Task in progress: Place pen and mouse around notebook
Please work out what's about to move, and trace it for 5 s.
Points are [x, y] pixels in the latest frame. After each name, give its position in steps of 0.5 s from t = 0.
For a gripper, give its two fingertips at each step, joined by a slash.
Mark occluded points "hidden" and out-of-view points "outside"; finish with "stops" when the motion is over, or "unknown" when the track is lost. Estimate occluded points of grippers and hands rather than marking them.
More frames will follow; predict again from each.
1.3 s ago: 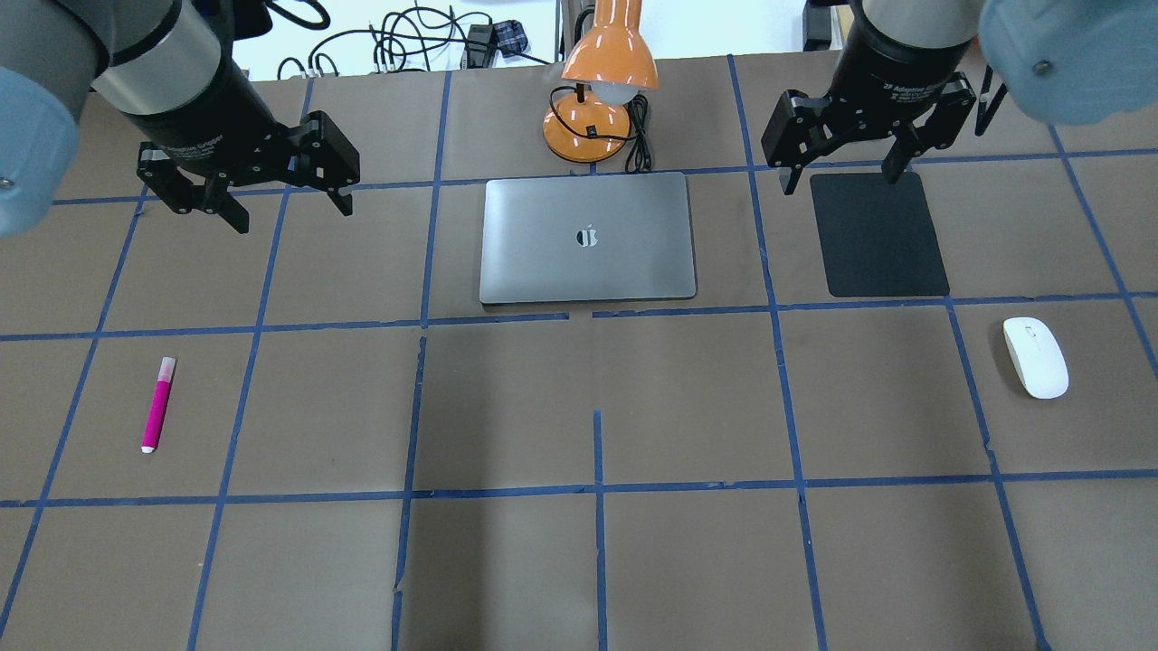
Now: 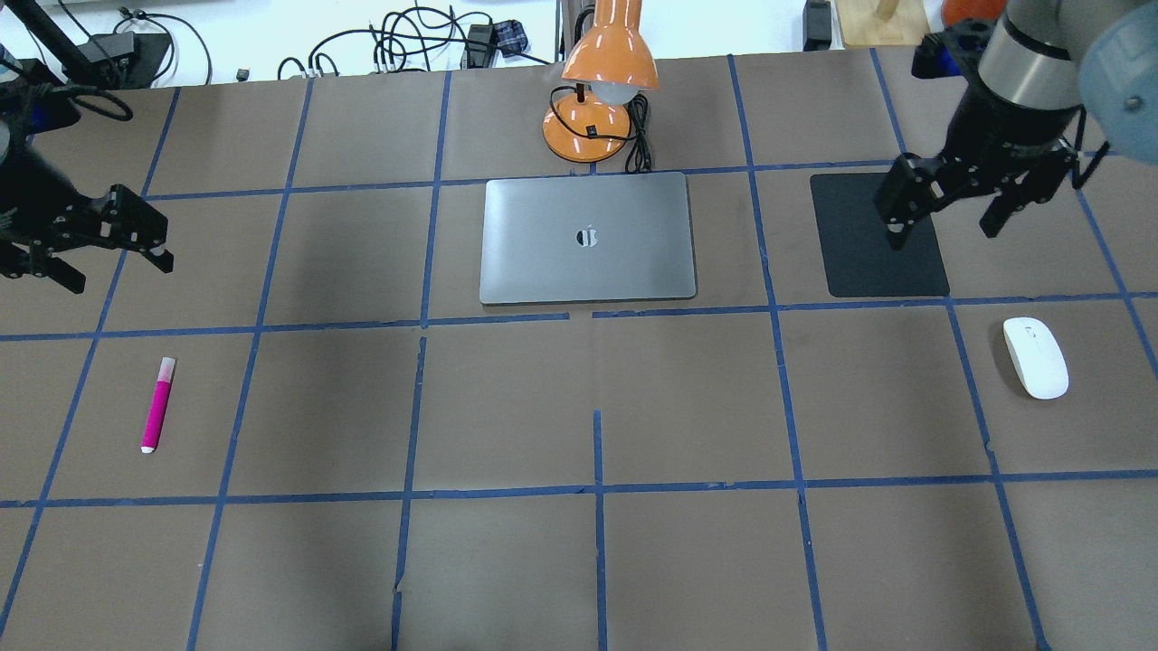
pink pen: [157, 403] [157, 403] [157, 403] [157, 403] [154, 404] [178, 391] [237, 360] [320, 329] [457, 302] [543, 331] [566, 348]
white computer mouse: [1035, 356] [1035, 356] [1035, 356] [1035, 356] [1036, 357] [1023, 333] [991, 276] [948, 233] [893, 229] [887, 238] [878, 242]
robot's left gripper: [89, 285]/[170, 266] [114, 354]/[178, 348] [130, 386]/[189, 385] [140, 394]/[190, 392] [159, 402]/[170, 402] [145, 391]/[156, 391] [187, 362]/[199, 359] [315, 323]/[325, 317] [449, 304]/[455, 294] [538, 335]/[542, 324] [568, 357]/[569, 346]
robot's right gripper: [893, 241]/[981, 230] [1002, 299]/[1074, 286] [1010, 332]/[1076, 318] [1008, 348]/[1073, 336] [1003, 364]/[1070, 356] [1012, 366]/[1063, 361] [1019, 293]/[1066, 285] [908, 240]/[954, 234] [871, 238]/[913, 233] [865, 248]/[907, 243] [868, 218]/[933, 210]

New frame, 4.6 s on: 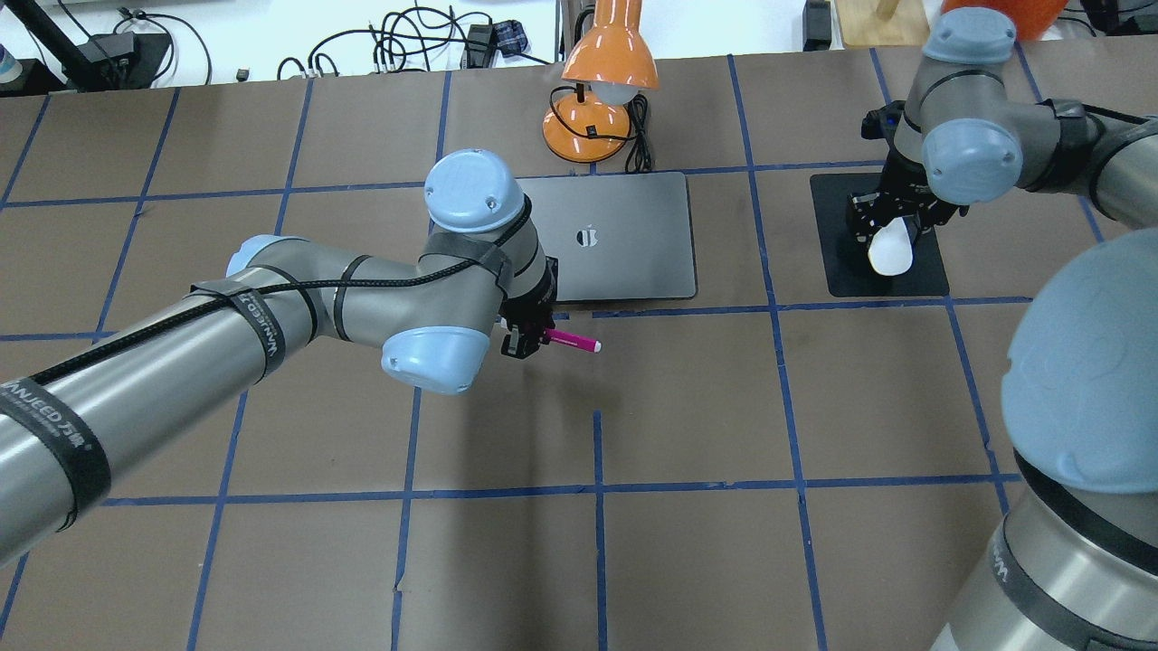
pink pen: [554, 335] [569, 349] [595, 357] stops
robot's left gripper: [542, 338]/[546, 328] [572, 359]/[573, 348] [589, 362]/[590, 352] [590, 376]/[593, 346] [578, 392]/[597, 331] [486, 377]/[540, 325] [323, 335]/[406, 303] [242, 262]/[333, 244] [286, 204]/[375, 196] [285, 213]/[375, 210] [278, 206]/[370, 201]
robot's right gripper: [865, 247]/[909, 242] [870, 213]/[936, 204] [870, 180]/[945, 169] [813, 184]/[902, 171] [803, 185]/[900, 177] [780, 180]/[878, 171] [753, 187]/[848, 177] stops

